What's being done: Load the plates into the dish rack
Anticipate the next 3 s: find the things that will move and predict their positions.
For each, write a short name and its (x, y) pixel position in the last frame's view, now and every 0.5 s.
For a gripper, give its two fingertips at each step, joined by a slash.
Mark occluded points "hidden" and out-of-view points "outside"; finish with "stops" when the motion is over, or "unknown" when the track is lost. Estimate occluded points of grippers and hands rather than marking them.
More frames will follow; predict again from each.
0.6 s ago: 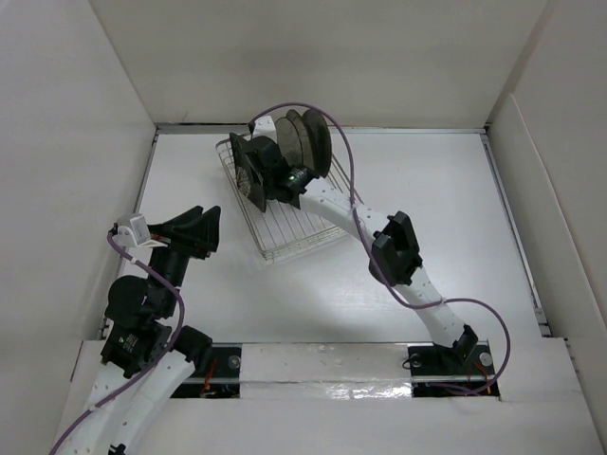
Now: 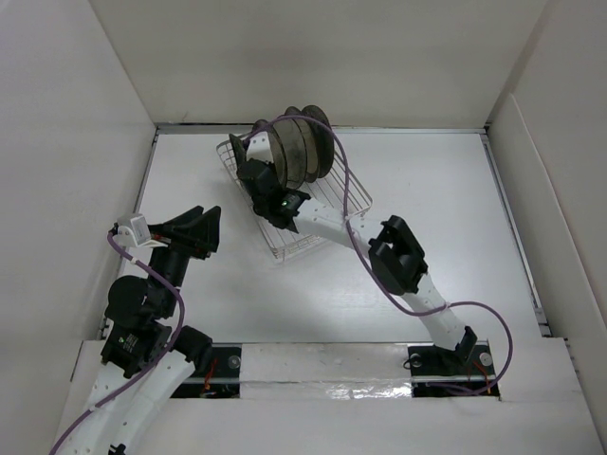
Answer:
dark square patterned plate: (244, 167) (245, 154) (247, 143) (245, 155) (246, 163) (248, 166) (250, 169)
robot's left gripper: (202, 205)/(218, 205) (202, 205)/(218, 205) (202, 205)/(218, 205) (202, 205)/(218, 205) (202, 205)/(218, 205) (204, 203)/(222, 202) (215, 202)/(235, 200)
robot's right gripper: (262, 167)/(264, 167) (262, 163)/(264, 163) (263, 155)/(265, 155) (261, 169)/(263, 169) (257, 173)/(269, 173) (246, 151)/(283, 151) (406, 157)/(434, 168)

